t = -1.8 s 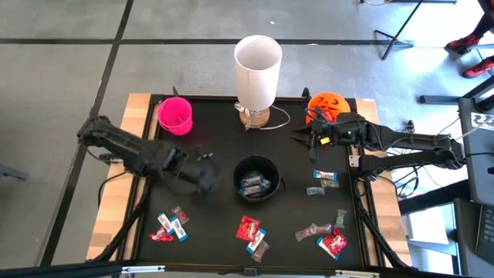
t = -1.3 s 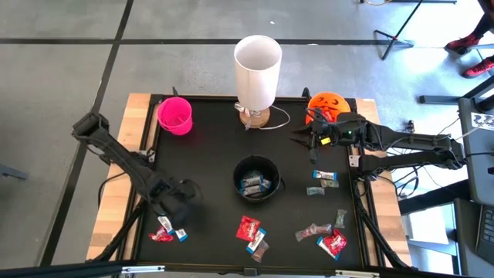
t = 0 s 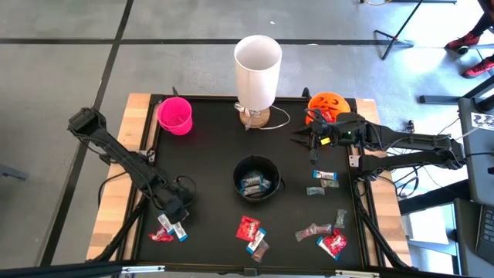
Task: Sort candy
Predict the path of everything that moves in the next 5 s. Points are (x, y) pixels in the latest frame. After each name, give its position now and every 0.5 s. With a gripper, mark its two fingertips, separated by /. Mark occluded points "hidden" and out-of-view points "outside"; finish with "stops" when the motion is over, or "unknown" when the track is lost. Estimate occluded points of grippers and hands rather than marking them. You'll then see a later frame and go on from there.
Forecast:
small clear packet of red candy: (180, 215) (187, 171) (189, 129) (172, 100) hidden hidden hidden hidden (180, 120) stops
left gripper: (183, 213)/(178, 217) (187, 170)/(186, 173) (186, 129)/(189, 131) (172, 104)/(176, 105) (175, 113)/(179, 114) (173, 115)/(182, 120) (171, 117)/(185, 124) (180, 155)/(182, 163) (186, 213)/(171, 221) (176, 229)/(161, 236) (170, 233)/(156, 240)

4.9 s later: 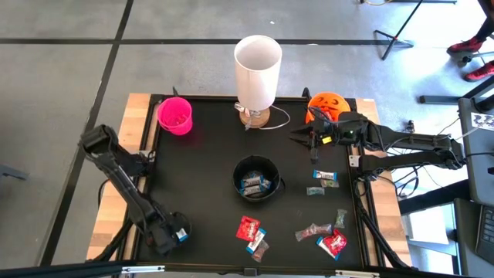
red candy packet: hidden hidden hidden (194, 212) (225, 158) (245, 126) (248, 119) (250, 114) (254, 115) stops
left gripper: (171, 234)/(156, 241) (166, 233)/(157, 238) (171, 233)/(167, 236) (193, 211)/(191, 214) (222, 158)/(223, 161) (242, 127)/(242, 130) (246, 121)/(247, 124) (249, 117)/(250, 120) (252, 118)/(253, 120) stops
right gripper: (290, 131)/(289, 137) (290, 131)/(289, 137) (290, 130)/(289, 137) (289, 130)/(287, 137) (286, 132)/(284, 138) (278, 131)/(274, 137) (270, 124)/(267, 131) (265, 116)/(262, 123) (264, 111)/(260, 117) (261, 114)/(259, 118) (261, 115)/(259, 118)

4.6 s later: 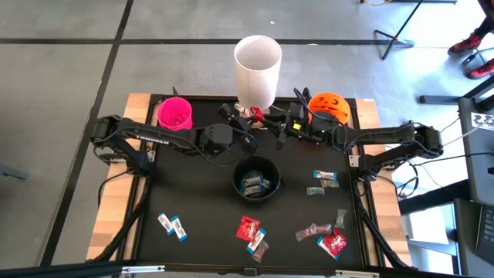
red candy packet: (256, 114) (256, 115) (257, 117) (258, 119) (262, 128) (266, 135) stops
left gripper: (252, 117)/(254, 120) (250, 117)/(256, 124) (249, 117)/(257, 126) (249, 117)/(257, 128) (249, 123)/(257, 137) (251, 124)/(256, 140) (255, 121)/(259, 136) stops
right gripper: (261, 115)/(259, 118) (261, 115)/(259, 118) (261, 116)/(260, 119) (262, 116)/(261, 120) (269, 119)/(268, 122) (277, 122)/(276, 126) (278, 126)/(277, 132) (272, 130)/(272, 137) (267, 127)/(271, 137) stops

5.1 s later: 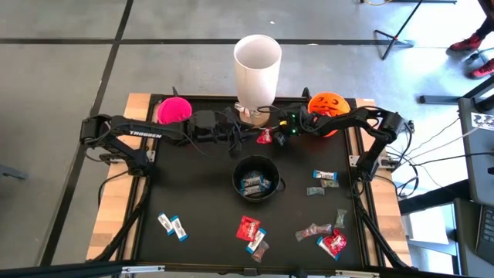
red candy packet: (265, 137) (264, 136) (262, 135) (262, 134) (263, 136) (263, 138) (262, 139) (264, 137) (269, 132) (295, 116) (316, 110)
left gripper: (255, 126)/(261, 134) (256, 127)/(259, 135) (256, 129)/(257, 137) (255, 130)/(255, 138) (256, 131)/(256, 139) (257, 131)/(257, 139) (258, 131)/(258, 139) (257, 132)/(258, 140) (258, 132)/(259, 140) (256, 135)/(258, 144) (254, 136)/(256, 147)
right gripper: (268, 129)/(271, 139) (266, 130)/(269, 140) (263, 130)/(267, 141) (263, 130)/(267, 140) (263, 131)/(266, 140) (263, 133)/(266, 140) (263, 135)/(265, 139) (264, 133)/(266, 137) (269, 129)/(272, 132) (296, 114)/(297, 117) (317, 109)/(318, 113)

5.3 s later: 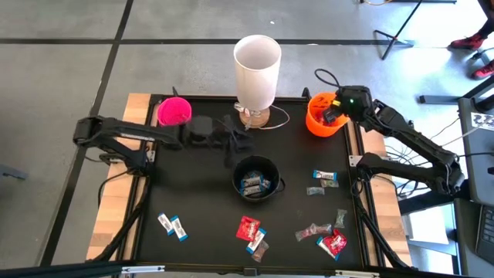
white and blue candy bar: (178, 229) (178, 229) (178, 229) (178, 229) hidden hidden (178, 229) (178, 229) hidden hidden (214, 209)
left gripper: (253, 136)/(254, 148) (230, 165)/(226, 176) (207, 194)/(197, 205) (187, 219)/(173, 228) (183, 223)/(168, 234) (181, 221)/(168, 234) (180, 220)/(167, 234) (178, 222)/(169, 232) (179, 223)/(175, 228) (193, 217)/(190, 222) (212, 206)/(211, 211)
right gripper: (323, 113)/(324, 117) (314, 118)/(316, 126) (306, 123)/(308, 135) (299, 127)/(300, 143) (295, 127)/(293, 144) (295, 126)/(293, 142) (293, 125)/(291, 141) (288, 126)/(286, 141) stops

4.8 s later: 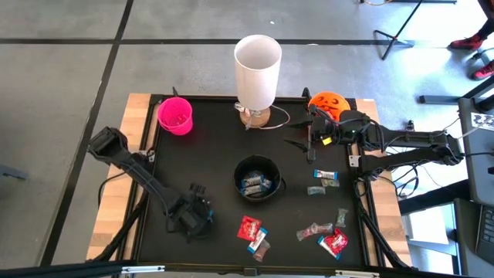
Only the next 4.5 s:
white and blue candy bar: (202, 216) (232, 198) (262, 180) (264, 174) (263, 180) (262, 185) stops
left gripper: (201, 213)/(199, 219) (230, 195)/(229, 200) (259, 177)/(259, 182) (262, 170)/(263, 177) (260, 164)/(261, 177) (244, 171)/(243, 187) (220, 186)/(217, 201) (197, 202)/(192, 216) (187, 208)/(181, 221) (185, 210)/(182, 219)

